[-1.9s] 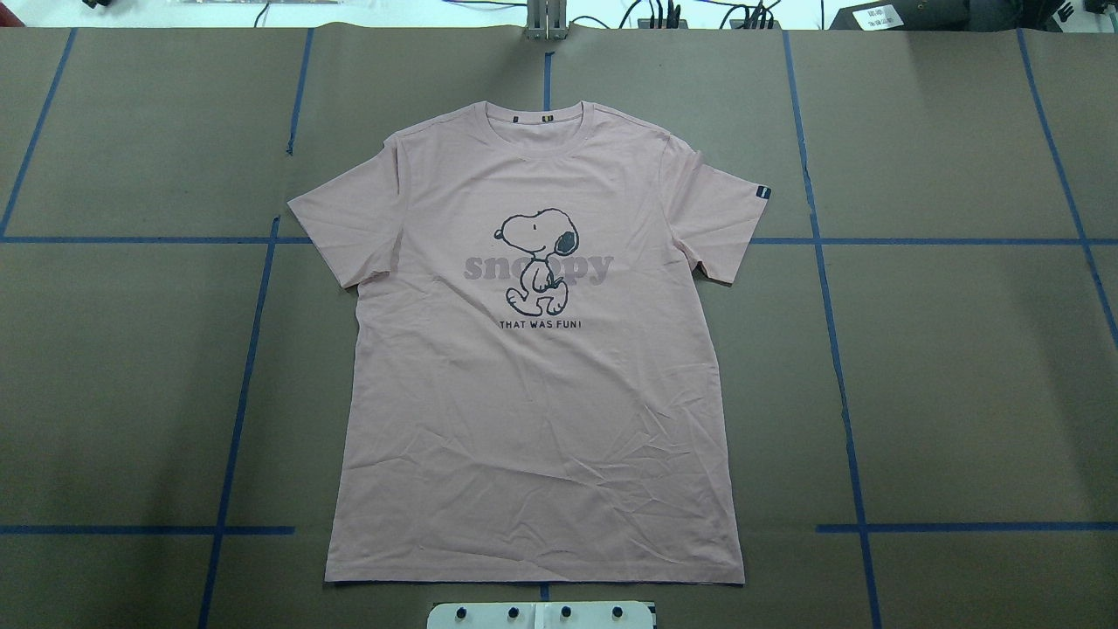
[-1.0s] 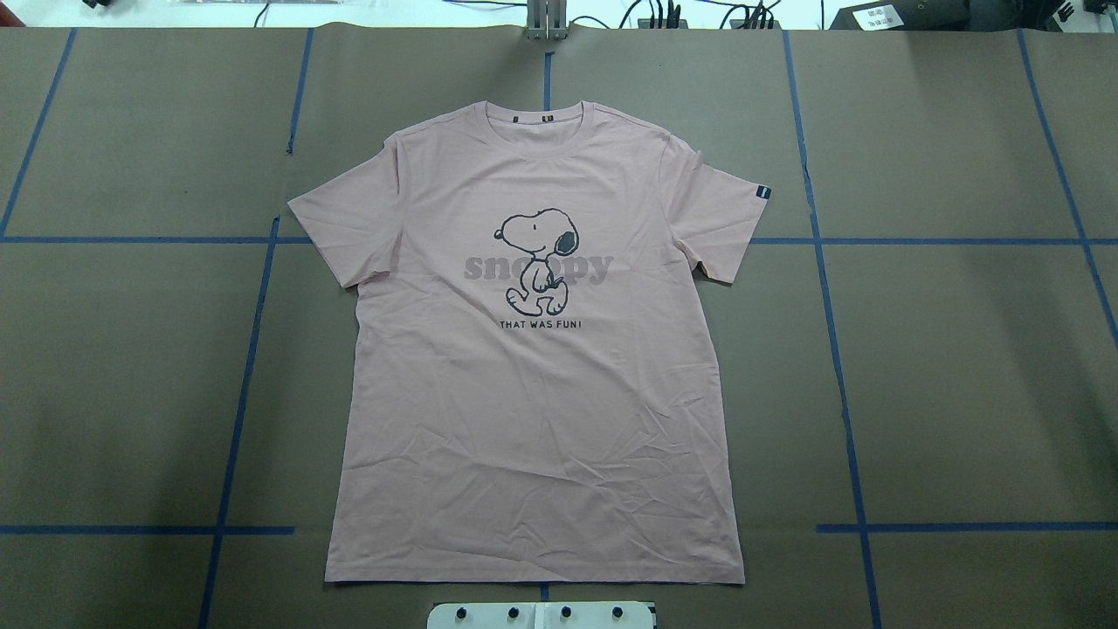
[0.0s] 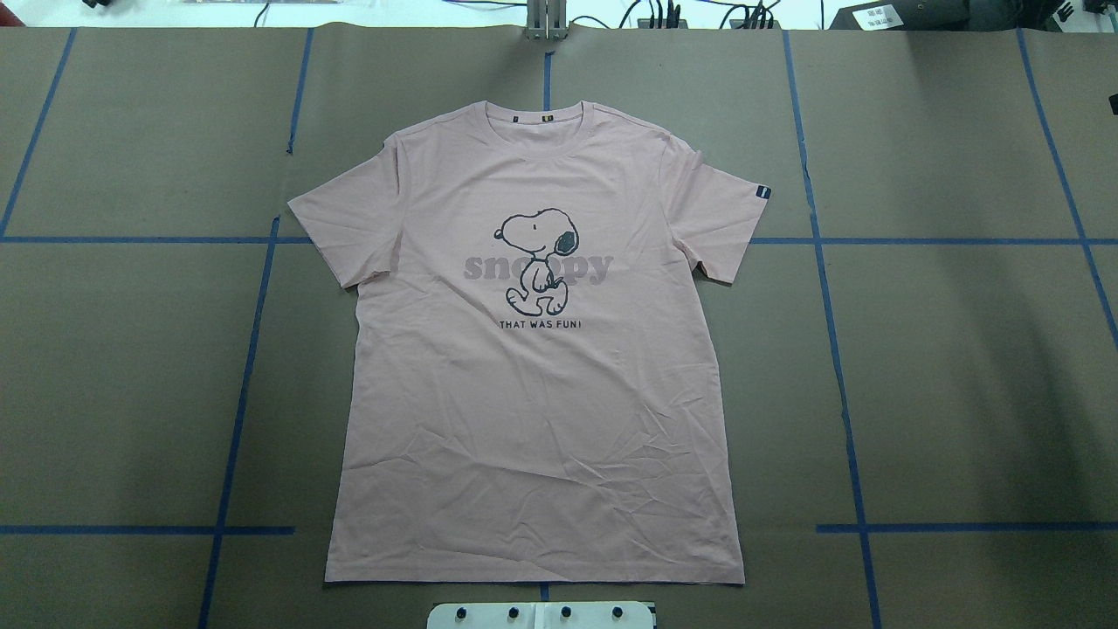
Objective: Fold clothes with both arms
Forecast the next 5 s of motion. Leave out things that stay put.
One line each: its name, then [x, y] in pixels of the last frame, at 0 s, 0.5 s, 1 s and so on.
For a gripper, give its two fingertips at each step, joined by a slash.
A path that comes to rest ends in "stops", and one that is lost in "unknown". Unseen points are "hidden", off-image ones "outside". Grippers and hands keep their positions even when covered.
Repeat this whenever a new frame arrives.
robot's left gripper: outside [9, 25]/[63, 55] [140, 57]/[195, 75] [172, 65]/[227, 81] [179, 70]/[233, 87] [184, 75]/[238, 92] stops
robot's right gripper: [1108, 106]/outside [967, 67]/[1027, 62] [813, 79]/[873, 80] [742, 131]/[792, 134] [731, 171]/[776, 171] [740, 183]/[778, 183] [741, 189]/[776, 189] [745, 195]/[777, 195] [752, 193]/[763, 193] [745, 182]/[746, 182] [684, 164]/[685, 164]

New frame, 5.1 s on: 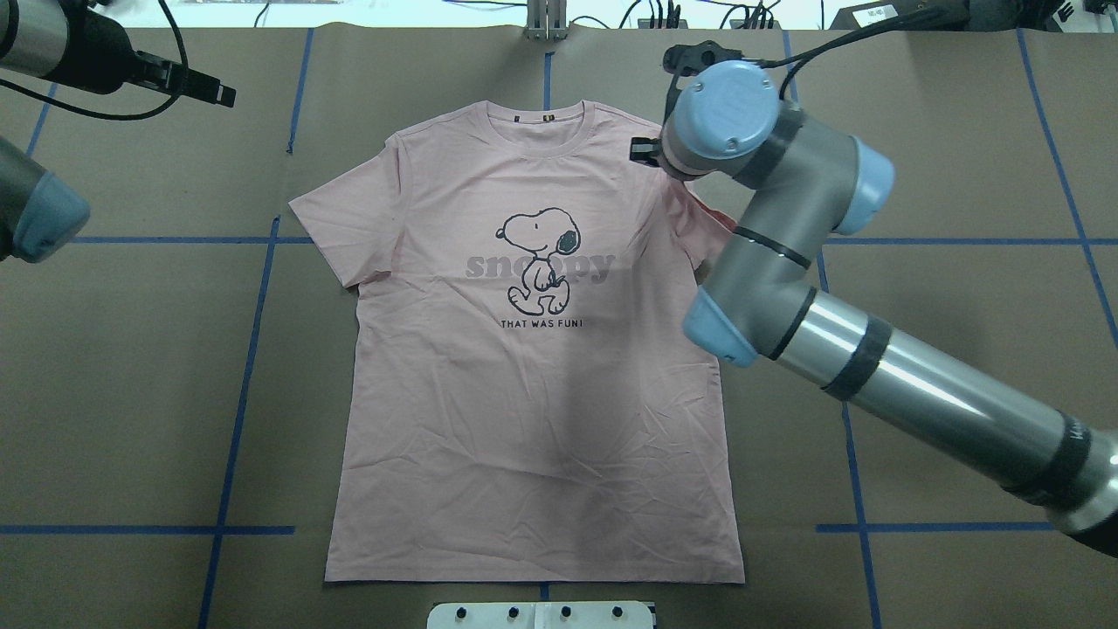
robot's left gripper: [178, 82]/[233, 99] [179, 84]/[233, 101] [175, 81]/[231, 98] [212, 114]/[269, 120] [245, 149]/[289, 149] [262, 167]/[299, 168] [283, 193]/[318, 195] [298, 202]/[318, 203] [319, 194]/[320, 194] [375, 178]/[376, 178] [446, 186]/[447, 186]
robot's right gripper: [671, 165]/[672, 165] [622, 172]/[625, 173] [582, 158]/[615, 162] [594, 123]/[659, 125] [740, 105]/[800, 99] [769, 102]/[829, 97] [772, 102]/[832, 97] stops

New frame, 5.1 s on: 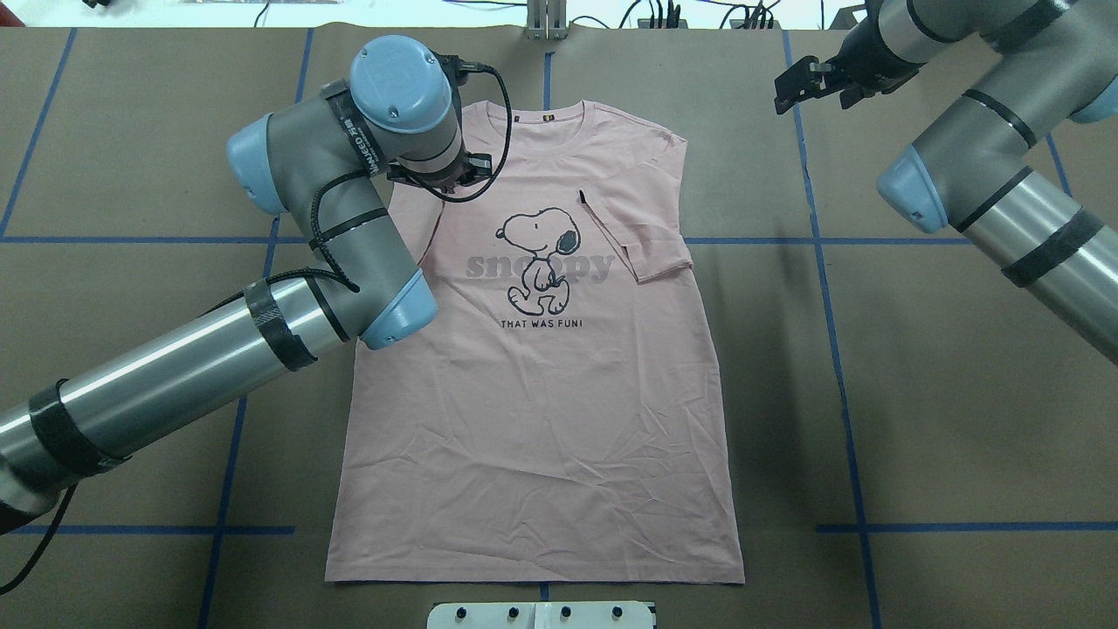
robot's left gripper: [449, 187]/[451, 187] [437, 191]/[481, 191] [385, 234]/[454, 240] [362, 354]/[433, 357] [329, 498]/[394, 492] [320, 550]/[369, 546] [320, 560]/[364, 556] [326, 565]/[361, 563] [326, 567]/[359, 565] [334, 568]/[356, 566] [345, 567]/[346, 567]
robot's right gripper: [777, 109]/[837, 104] [760, 116]/[820, 113] [682, 230]/[747, 235] [685, 420]/[754, 430] [690, 490]/[760, 498] stops

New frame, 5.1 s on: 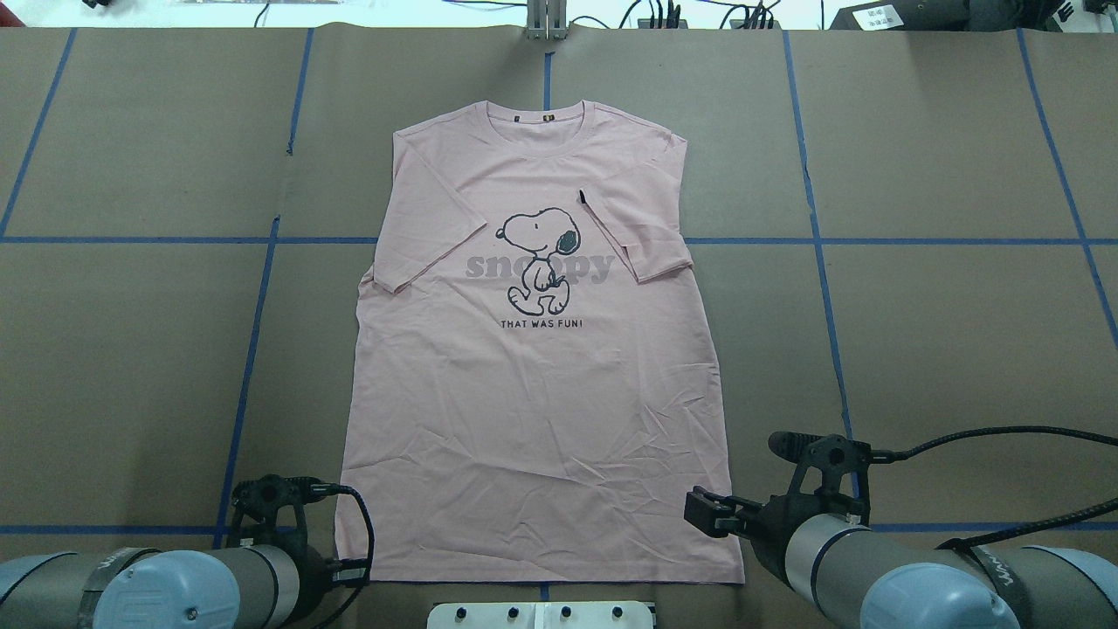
robot's right gripper: [696, 494]/[766, 502] [693, 507]/[756, 517] [702, 524]/[749, 533] [705, 535]/[747, 543] [708, 546]/[745, 552] [714, 550]/[734, 553] [725, 549]/[726, 549] [717, 552]/[746, 556] [719, 562]/[748, 566] [717, 569]/[749, 573] [729, 570]/[731, 570]

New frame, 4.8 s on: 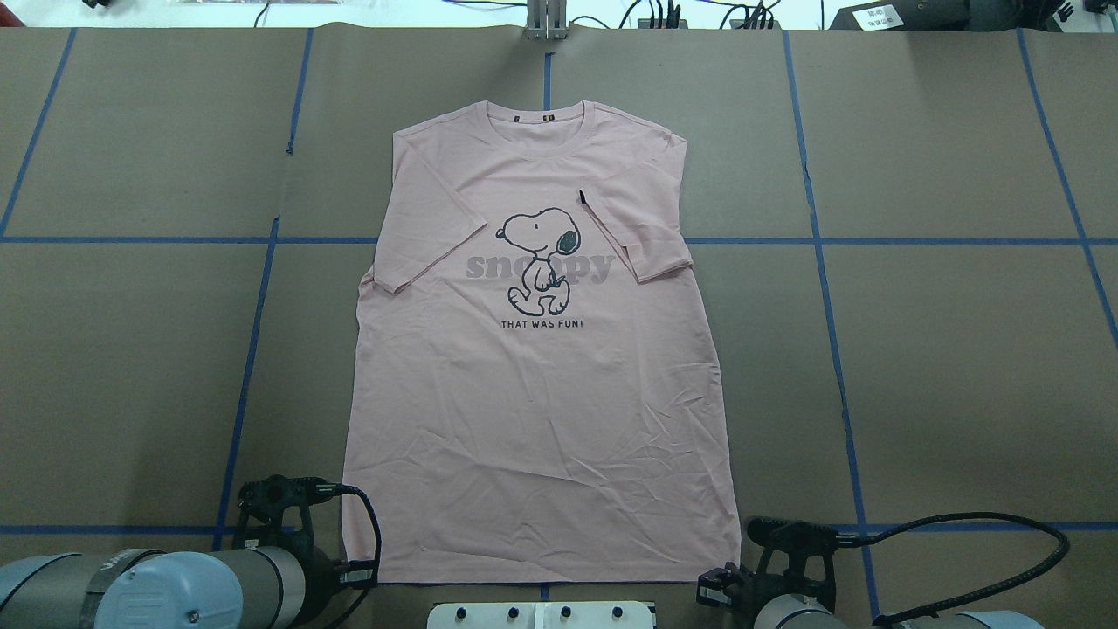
pink Snoopy T-shirt: [536, 351] [539, 359] [546, 404] [548, 424] [531, 341] [526, 316] [517, 297] stops
robot's left gripper: [354, 569]/[355, 569] [358, 570]/[360, 570] [347, 611]/[349, 610] [329, 527]/[331, 527] [321, 343]/[323, 343] [331, 244]/[333, 245] [327, 194]/[329, 194] [289, 186]/[339, 197] [276, 231]/[339, 241] [320, 353]/[362, 353] [338, 397]/[375, 397]
robot's right gripper: [721, 569]/[742, 572] [728, 563]/[729, 564] [765, 551]/[767, 551] [797, 505]/[799, 505] [725, 345]/[726, 345] [682, 231]/[683, 231] [659, 182]/[661, 182] [660, 156]/[700, 161] [658, 151]/[718, 156] stops

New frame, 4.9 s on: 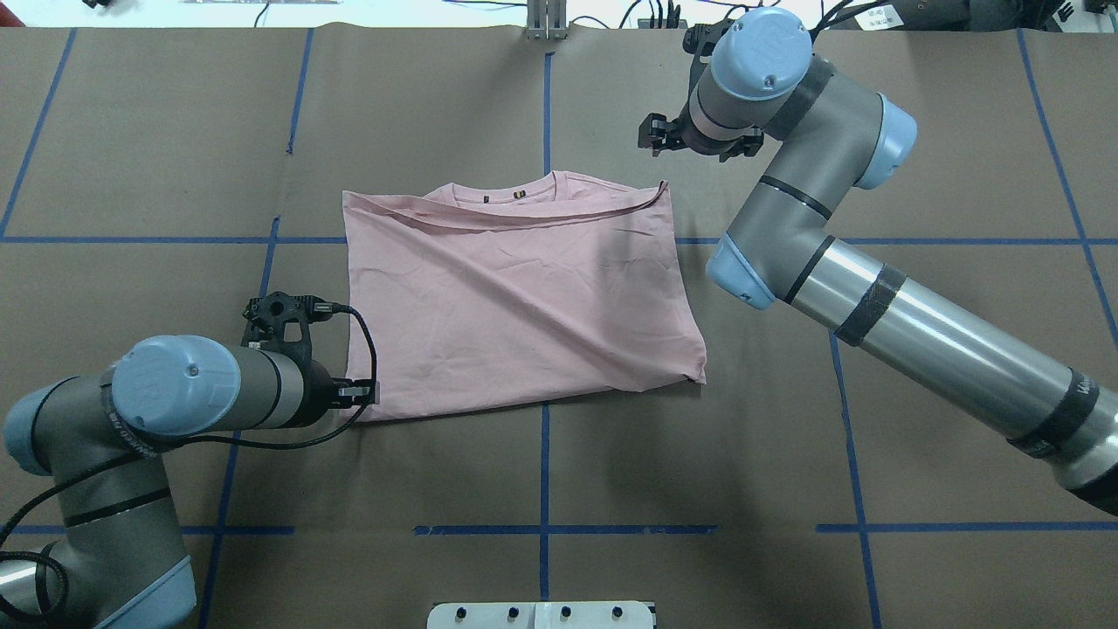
pink Snoopy T-shirt: [517, 297] [517, 297] [517, 297] [503, 288] [457, 251] [424, 208] stops
robot's left gripper: [337, 395]/[375, 394] [344, 403]/[374, 402] [359, 411]/[363, 411] [318, 358]/[319, 358] [274, 193]/[275, 193] [299, 81]/[301, 82] [260, 64]/[298, 79] [236, 62]/[292, 85] stops
robot's right gripper: [656, 151]/[717, 156] [659, 153]/[720, 158] [660, 153]/[721, 158] [661, 153]/[722, 158] [663, 154]/[724, 160] [663, 155]/[724, 160] [627, 166]/[687, 177] [542, 229]/[595, 248] [508, 279]/[552, 298] [504, 291]/[541, 308] [505, 297]/[541, 313]

